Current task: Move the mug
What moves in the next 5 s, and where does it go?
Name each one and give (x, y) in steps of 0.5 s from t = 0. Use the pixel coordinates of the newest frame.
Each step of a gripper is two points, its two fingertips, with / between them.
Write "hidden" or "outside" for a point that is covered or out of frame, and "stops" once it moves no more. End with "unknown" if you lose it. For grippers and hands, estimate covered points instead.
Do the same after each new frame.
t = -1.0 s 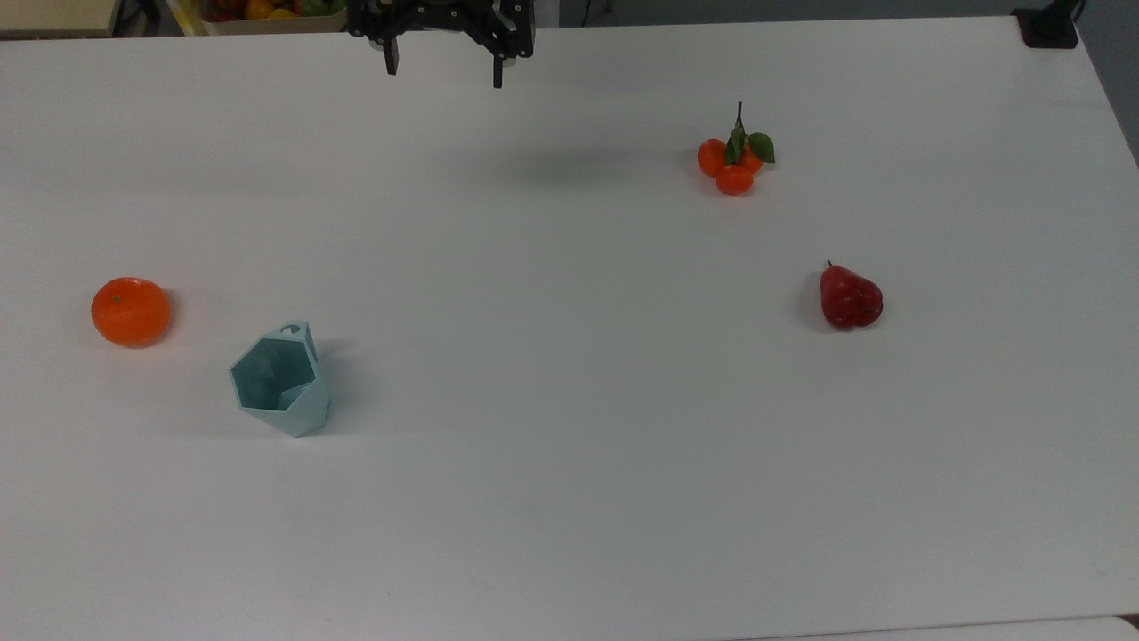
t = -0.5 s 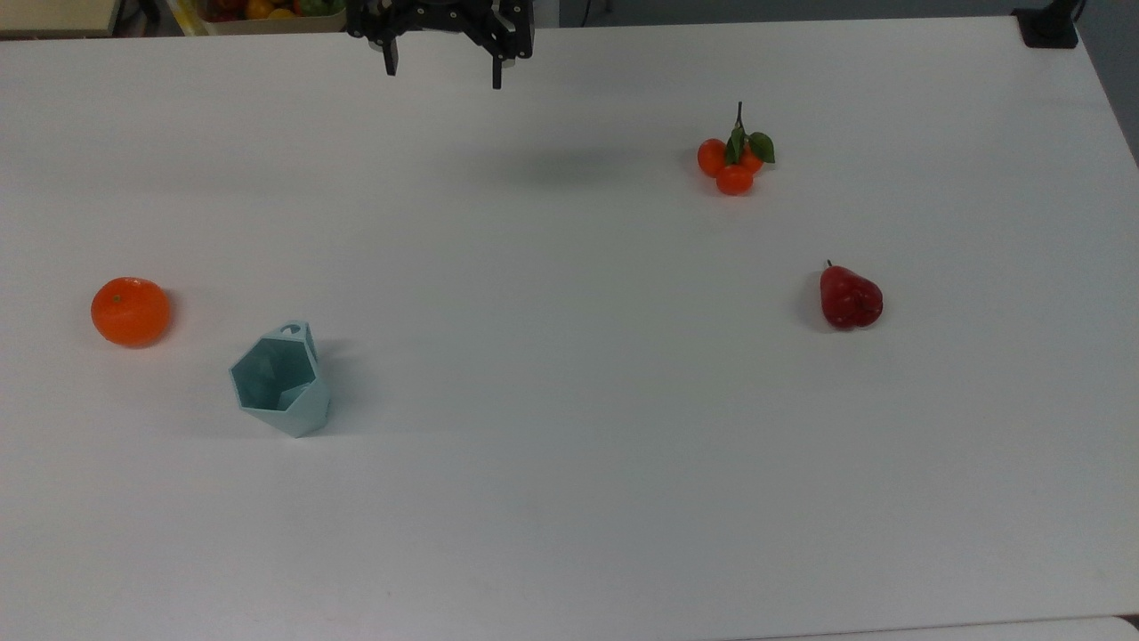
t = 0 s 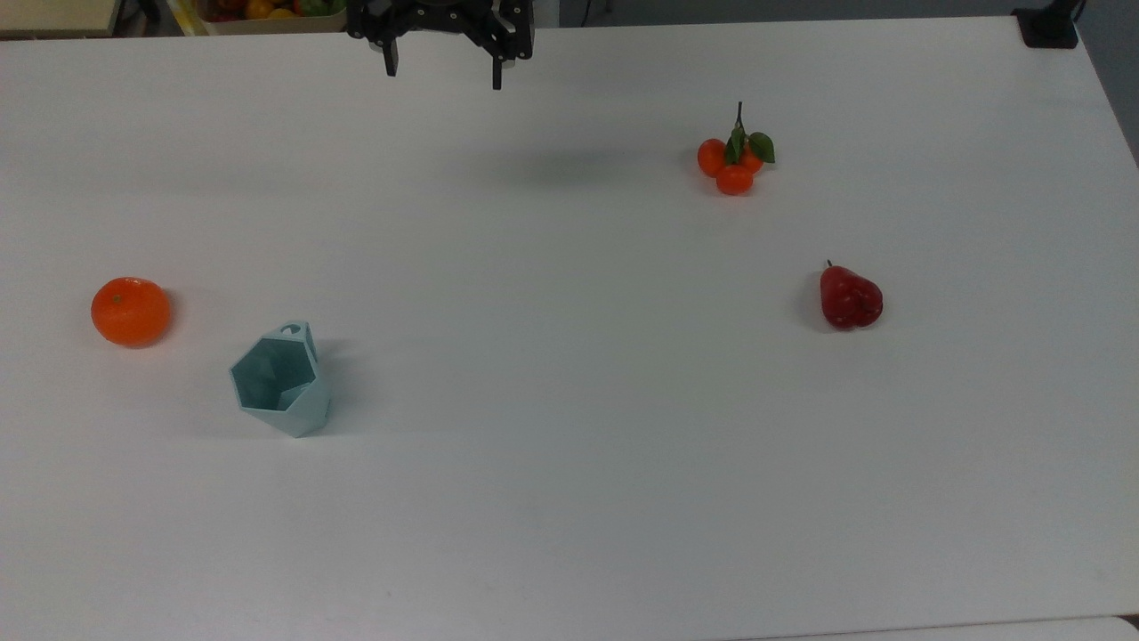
gripper: (396, 68)/(491, 79) (359, 74)/(454, 81) (242, 152)/(333, 168) (225, 226)/(312, 243) (238, 268)/(323, 283) (243, 278)/(327, 293) (245, 280)/(329, 295) (280, 335)/(356, 348) (294, 350)/(337, 358) (301, 354)/(321, 358) (297, 353)/(316, 357)

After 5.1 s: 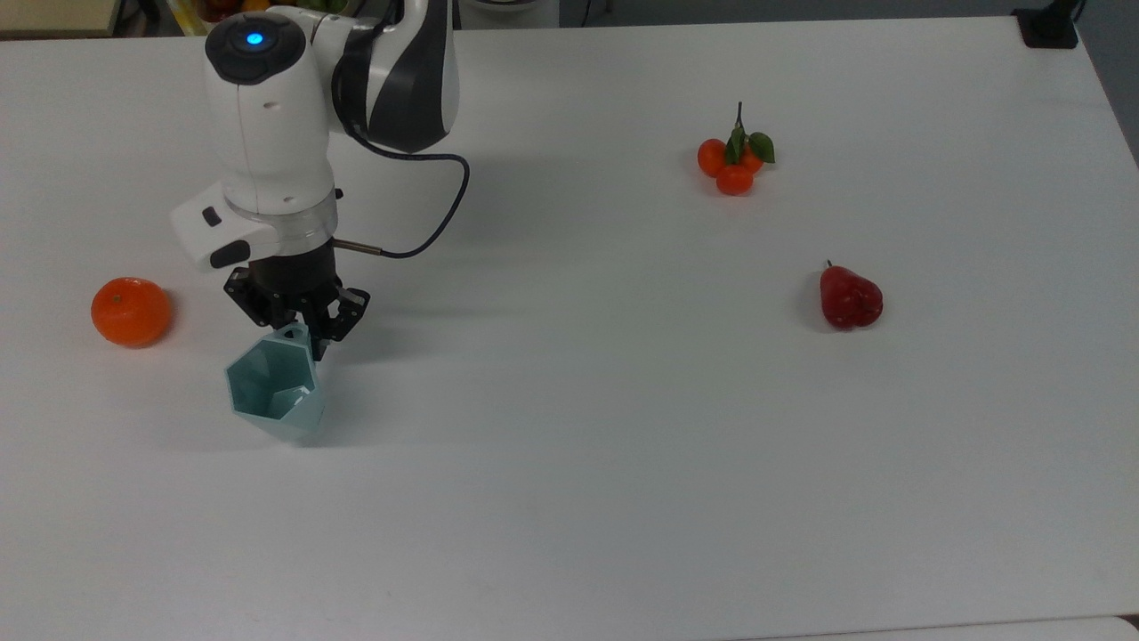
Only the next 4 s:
light blue hexagonal mug: (276, 385) (410, 337) (502, 250) (521, 203) (520, 193) (513, 187) stops
gripper: (298, 351)/(318, 355) (408, 311)/(428, 314) (500, 219)/(519, 221) (512, 175)/(530, 175) (507, 165)/(525, 164) (489, 153)/(536, 151) (471, 127)/(544, 127) (463, 81)/(552, 86) (439, 22)/(535, 32)

